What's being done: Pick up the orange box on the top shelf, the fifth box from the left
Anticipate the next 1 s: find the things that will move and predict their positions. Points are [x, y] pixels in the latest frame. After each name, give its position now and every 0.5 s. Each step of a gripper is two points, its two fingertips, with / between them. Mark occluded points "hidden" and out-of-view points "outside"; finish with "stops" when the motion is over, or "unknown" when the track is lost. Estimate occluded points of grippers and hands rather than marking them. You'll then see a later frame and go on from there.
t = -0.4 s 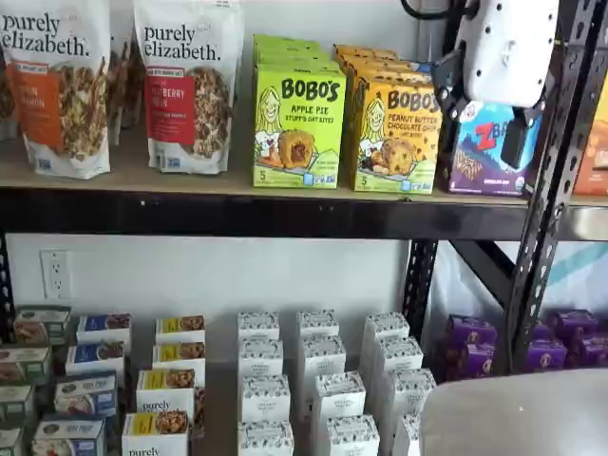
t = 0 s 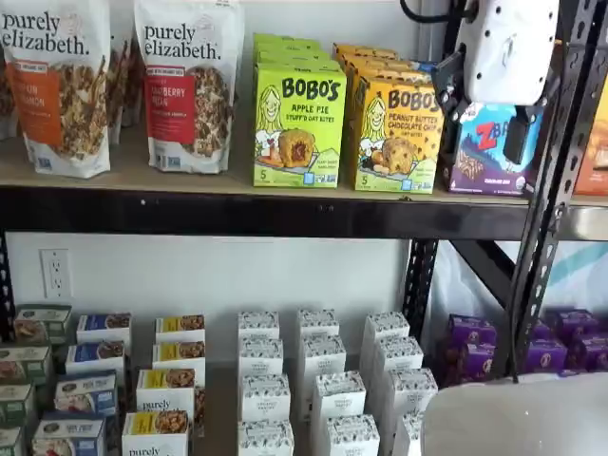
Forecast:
white robot gripper with black fingers: [447, 158]/[513, 162] [433, 150]/[496, 154] [408, 120]/[465, 126]

